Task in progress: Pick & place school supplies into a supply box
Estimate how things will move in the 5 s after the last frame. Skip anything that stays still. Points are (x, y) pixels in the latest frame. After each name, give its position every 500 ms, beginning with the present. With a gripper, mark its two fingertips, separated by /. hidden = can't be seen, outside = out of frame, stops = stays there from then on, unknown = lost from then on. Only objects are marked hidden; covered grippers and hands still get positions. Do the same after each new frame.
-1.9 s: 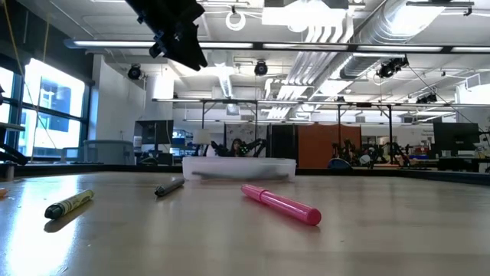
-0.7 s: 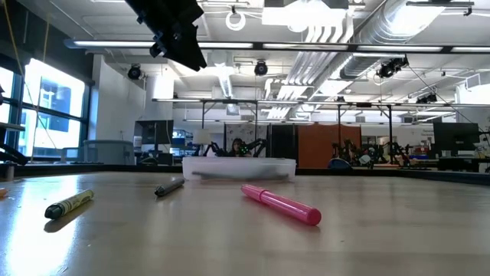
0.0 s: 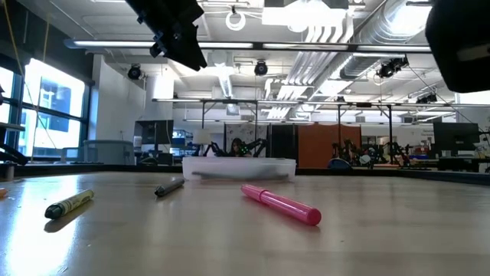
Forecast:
robot's left gripper: (200, 70)/(206, 66) (200, 69)/(207, 65) (201, 69)/(207, 65) (201, 70)/(207, 65) (202, 69)/(207, 65) (202, 69)/(207, 65) (202, 69)/(208, 64) (201, 70)/(207, 65) (201, 70)/(206, 65) (199, 72)/(203, 68) (192, 77)/(196, 74)
robot's right gripper: outside outside (365, 120)/(365, 120) (381, 124)/(381, 124) (399, 104)/(393, 103) outside/(440, 109) outside outside outside outside (460, 265)/(457, 265)

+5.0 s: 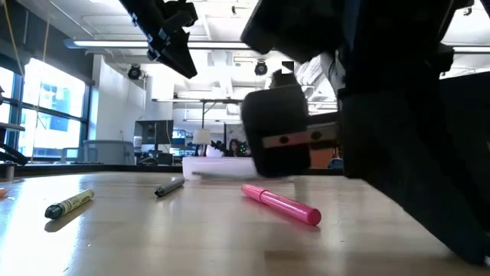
green crayon: hidden (318, 166) (263, 122) (243, 136) (242, 174) stops
pink marker: (281, 204) (281, 204) (281, 204) (281, 204) (281, 204) (281, 204) (281, 204) (282, 204) (303, 202) (335, 198) (341, 197)
robot's right gripper: (460, 265)/(457, 265) (352, 160)/(351, 160) (259, 117)/(259, 117) (249, 145)/(249, 145) (243, 141)/(242, 138) (231, 94)/(227, 92) (283, 73)/(267, 73) (252, 119)/(243, 120) (260, 199)/(253, 192) (274, 167)/(263, 160) (337, 158)/(324, 156)

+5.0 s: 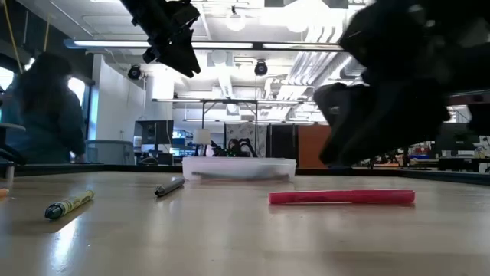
pink marker: (341, 197) (342, 190) (343, 198) (341, 198) (283, 147) (250, 151) (243, 169) stops
robot's left gripper: (193, 76)/(200, 71) (195, 75)/(202, 70) (194, 75)/(201, 71) (194, 75)/(201, 71) (195, 74)/(202, 70) (198, 71)/(205, 67) (195, 74)/(202, 70) (172, 80)/(174, 73) (125, 67)/(133, 53) (56, 117)/(68, 112) outside/(15, 151)
robot's right gripper: (337, 158)/(324, 156) (368, 214)/(354, 209) (370, 240)/(356, 233) (344, 233)/(340, 230) (254, 84)/(255, 83) (233, 145)/(233, 144) (225, 119)/(225, 117) (223, 100)/(217, 100) (222, 100)/(217, 99) (223, 100)/(218, 101) (240, 119)/(233, 120)

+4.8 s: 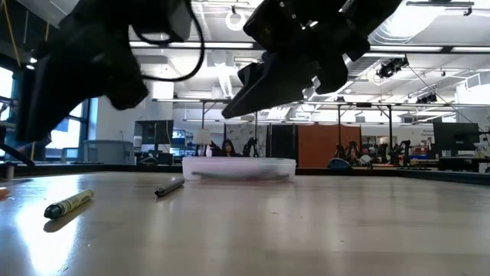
orange pencil: (2, 192) (2, 192) (2, 192) hidden hidden hidden (83, 185) stops
robot's left gripper: (16, 137)/(29, 134) outside/(12, 154) outside outside (24, 203)/(25, 203) (115, 194)/(118, 194) (146, 188)/(153, 189) (146, 188)/(155, 189) (142, 183)/(152, 185) (126, 198)/(137, 199) (127, 197)/(138, 198)
robot's right gripper: (232, 110)/(226, 111) (251, 133)/(243, 133) (247, 132)/(241, 131) (246, 131)/(240, 130) (244, 129)/(238, 128) (244, 129)/(238, 128) (244, 128)/(238, 128) (245, 130)/(239, 130) stops

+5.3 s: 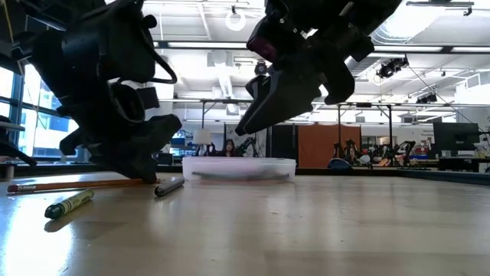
orange pencil: (83, 185) (83, 185) (87, 185) (92, 185) (98, 183) (101, 180) (100, 181) (100, 181) (100, 181) (108, 181) (122, 181)
robot's left gripper: (130, 195)/(140, 197) (136, 192)/(145, 194) (130, 196)/(141, 196) (139, 197)/(148, 197) (146, 193)/(148, 193) (174, 156)/(174, 156) (151, 163)/(157, 163) (168, 126)/(173, 125) (138, 146)/(142, 142) (129, 174)/(133, 172) (137, 188)/(143, 189)
robot's right gripper: (244, 128)/(238, 129) (244, 128)/(238, 129) (256, 139)/(250, 140) (256, 139)/(251, 141) (255, 136)/(249, 138) (247, 124)/(241, 127) (254, 131)/(248, 134) (257, 133)/(251, 136) (256, 132)/(250, 136) (247, 123)/(241, 127) (248, 124)/(242, 128)

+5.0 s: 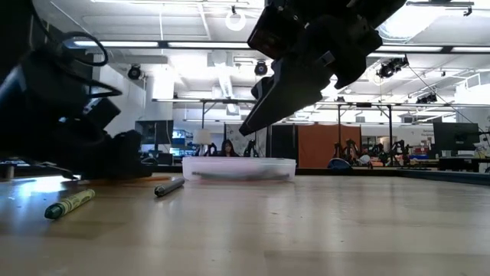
orange pencil: (122, 181) (127, 181) (128, 182) (119, 182) (110, 182) (105, 182) stops
robot's left gripper: (137, 188)/(143, 189) (141, 192)/(142, 192) (147, 192)/(149, 192) (146, 193)/(153, 196) (151, 186)/(157, 186) (144, 137)/(148, 136) (137, 126)/(147, 125) (141, 84)/(150, 85) (138, 78)/(146, 79) (132, 84)/(140, 85) (132, 84)/(140, 85)
robot's right gripper: (248, 124)/(242, 128) (248, 125)/(242, 128) (248, 125)/(243, 128) (249, 125)/(243, 127) (253, 123)/(244, 126) (253, 122)/(245, 126) (220, 72)/(209, 74) (164, 142)/(155, 140) (178, 192)/(164, 186) (183, 222)/(180, 221) (185, 227)/(170, 222)

